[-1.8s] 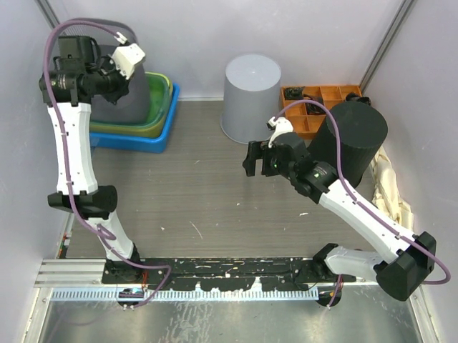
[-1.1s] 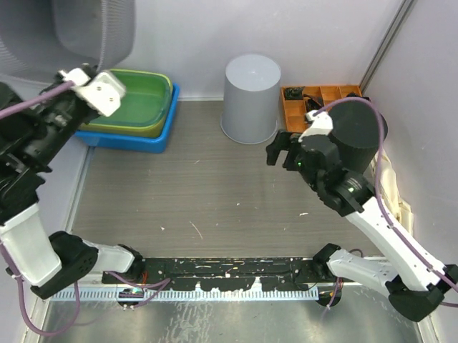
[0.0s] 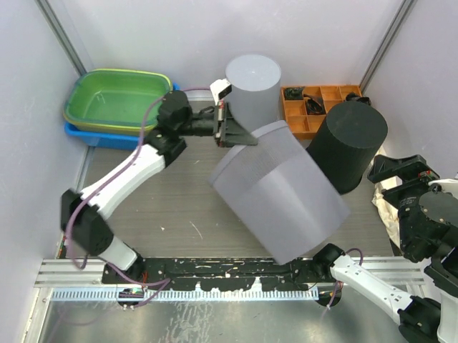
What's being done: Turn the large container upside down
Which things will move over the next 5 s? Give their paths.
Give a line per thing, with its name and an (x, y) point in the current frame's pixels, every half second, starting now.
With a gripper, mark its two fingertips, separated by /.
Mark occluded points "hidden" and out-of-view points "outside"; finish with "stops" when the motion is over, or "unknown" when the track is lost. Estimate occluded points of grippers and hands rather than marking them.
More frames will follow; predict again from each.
large gray mesh bin: (279, 189) (290, 172) (272, 164) (250, 144) (250, 146) (252, 147) (266, 152) (277, 162) (313, 176) (327, 185) (367, 199)
black cylindrical bin: (344, 146) (344, 146) (344, 146) (344, 146) (344, 146) (344, 146) (344, 146) (351, 146) (371, 141) stops
robot's left gripper: (256, 141)/(256, 140) (254, 130)/(253, 130) (226, 132)/(226, 131) (202, 127)/(201, 126) (201, 131)/(201, 131) (205, 139)/(204, 136) (224, 163)/(227, 148) (223, 179)/(238, 167) (252, 189)/(271, 184) (265, 202)/(284, 199) (300, 198)/(319, 194)
robot's right gripper: (377, 153)/(403, 175) (363, 145)/(393, 166) (343, 135)/(375, 153) (320, 129)/(353, 142) (307, 124)/(339, 135) (263, 113)/(293, 116) (238, 115)/(266, 115) (248, 123)/(277, 124) (273, 146)/(302, 147) (248, 143)/(276, 143) (260, 141)/(287, 142)

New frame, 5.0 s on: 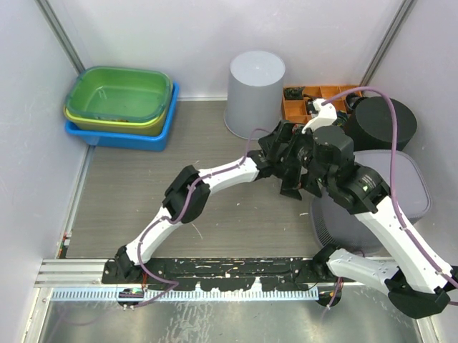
large gray mesh bin: (371, 200) (381, 202) stops
translucent teal tub: (119, 96) (119, 96) (119, 96) (119, 96) (119, 96) (119, 96) (119, 95) (119, 94) (119, 94) (157, 99) (209, 117)
robot's left gripper: (302, 199)/(321, 196) (283, 183)/(302, 188) (147, 97)/(171, 105) (138, 108)/(154, 111) (138, 108)/(159, 109) (152, 100)/(165, 98) (159, 102)/(170, 101) (164, 103)/(166, 103) (155, 86)/(158, 86) (154, 73)/(157, 74) (223, 110)/(223, 108)
robot's right gripper: (260, 140)/(287, 141) (261, 136)/(288, 136) (260, 137)/(286, 134) (248, 147)/(273, 142) (247, 149)/(272, 145) (245, 150)/(270, 145) (246, 150)/(271, 145) (246, 150)/(271, 145) (245, 151)/(270, 146) (257, 140)/(285, 138) (337, 118)/(366, 132)

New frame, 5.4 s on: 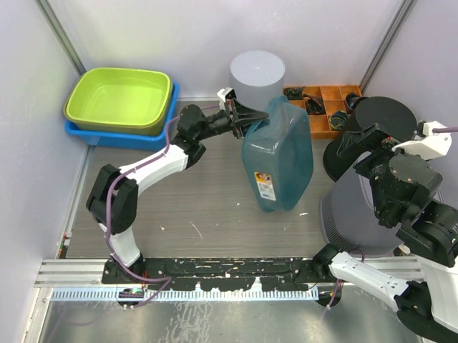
large gray mesh bin: (381, 202) (381, 202) (383, 202) (386, 203) (385, 202) (386, 203) stops
translucent teal tub: (278, 155) (275, 167) (273, 187) (273, 206) (272, 205) (276, 199) (286, 186) (293, 182) stops
robot's left gripper: (269, 119)/(268, 116) (247, 133)/(246, 130) (239, 175)/(240, 161) (232, 152)/(248, 140) (171, 86)/(199, 95) (79, 83)/(112, 87) (92, 91)/(121, 96) (104, 103)/(129, 105) (131, 107)/(147, 99) (158, 116)/(168, 114) (148, 118)/(163, 117)
robot's right gripper: (344, 131)/(375, 147) (336, 130)/(368, 146) (298, 132)/(330, 139) (250, 172)/(273, 160) (203, 233)/(215, 207) (238, 211)/(253, 190) (258, 191)/(278, 176) (267, 182)/(290, 172) (250, 167)/(276, 160) (246, 170)/(272, 162) (246, 171)/(272, 163)

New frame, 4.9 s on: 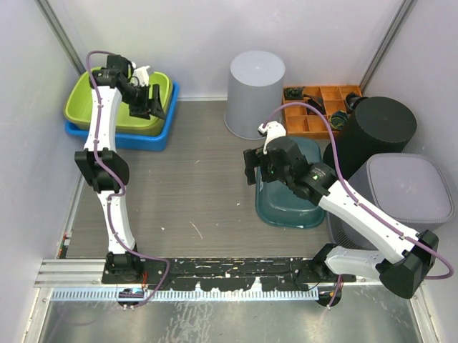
lime green tub: (118, 99) (118, 99) (118, 99) (118, 99) (118, 99) (115, 98) (108, 93) (103, 90) (108, 65) (136, 46) (113, 59)
olive slotted basket: (118, 104) (118, 104) (118, 104) (118, 104) (118, 104) (116, 107) (118, 115) (115, 115) (110, 112) stops
blue tub: (122, 116) (122, 116) (122, 116) (122, 116) (122, 116) (121, 119) (126, 129) (122, 129) (117, 126) stops
robot's left gripper: (150, 118)/(164, 117) (145, 118)/(159, 118) (145, 118)/(158, 118) (153, 120)/(163, 121) (159, 119)/(160, 119) (159, 114)/(160, 114) (156, 116)/(157, 116) (153, 116)/(154, 116) (152, 111)/(153, 112) (156, 101)/(156, 102) (154, 114)/(154, 115)
robot's right gripper: (246, 171)/(272, 163) (246, 172)/(272, 164) (246, 172)/(272, 164) (246, 172)/(272, 164) (246, 171)/(271, 163) (246, 172)/(272, 164) (246, 175)/(271, 166) (245, 176)/(270, 168) (241, 181)/(266, 172) stops

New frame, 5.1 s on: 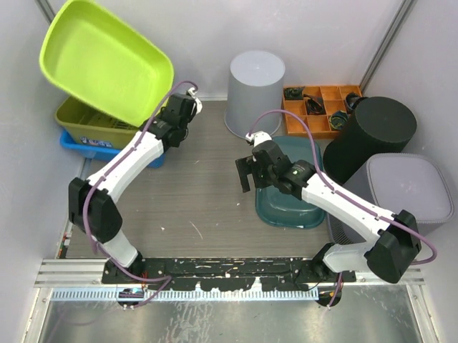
lime green tub: (107, 62) (127, 116) (163, 124) (219, 161) (226, 202) (224, 201) (220, 191) (215, 196) stops
olive slotted basket: (110, 114) (112, 116) (115, 116) (115, 116) (115, 116) (115, 116) (115, 116) (115, 116) (111, 110) (129, 112) (132, 112)
robot's left gripper: (154, 120)/(155, 121) (158, 137)/(159, 138) (174, 133)/(175, 134) (203, 161)/(203, 162) (199, 164)/(199, 164) (197, 155)/(197, 154) (203, 135)/(202, 131) (201, 136)/(208, 124) (186, 120)/(201, 114) (103, 87)/(132, 94) (115, 123)/(137, 126)
robot's right gripper: (242, 183)/(267, 174) (242, 184)/(266, 176) (255, 159)/(283, 153) (289, 127)/(323, 131) (292, 135)/(326, 140) (292, 140)/(325, 145) (275, 147)/(306, 146) (238, 163)/(263, 150) (195, 215)/(206, 188) (172, 235)/(183, 207) (179, 234)/(189, 209)

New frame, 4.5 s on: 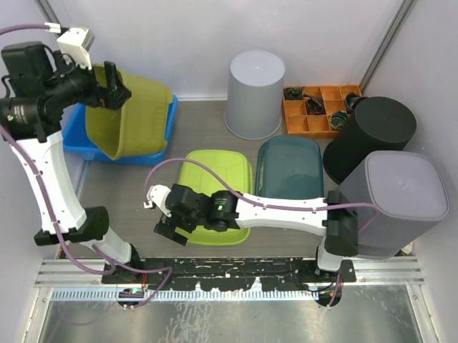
lime green tub: (213, 197) (214, 197) (215, 187) (215, 186) (215, 186) (216, 186) (216, 186) (216, 186) (216, 186) (218, 186) (222, 187)
olive slotted basket: (129, 112) (132, 112) (132, 112) (126, 109) (112, 102) (122, 110) (160, 140) (185, 159) (171, 142) (154, 139) (143, 145)
robot's left gripper: (105, 84)/(134, 92) (115, 123)/(137, 125) (123, 129)/(142, 133) (141, 135)/(143, 135) (128, 132)/(130, 133) (127, 149)/(128, 151) (157, 183)/(158, 185) (171, 184)/(170, 184) (152, 142)/(152, 141) (117, 131)/(116, 129) (96, 140)/(93, 136)
robot's right gripper: (173, 235)/(183, 207) (178, 234)/(188, 209) (214, 221)/(228, 199) (221, 209)/(241, 188) (224, 197)/(247, 177) (231, 158)/(261, 145) (227, 170)/(254, 152) (228, 179)/(253, 160) (220, 175)/(246, 158) (206, 169)/(232, 153) (167, 162)/(190, 147)

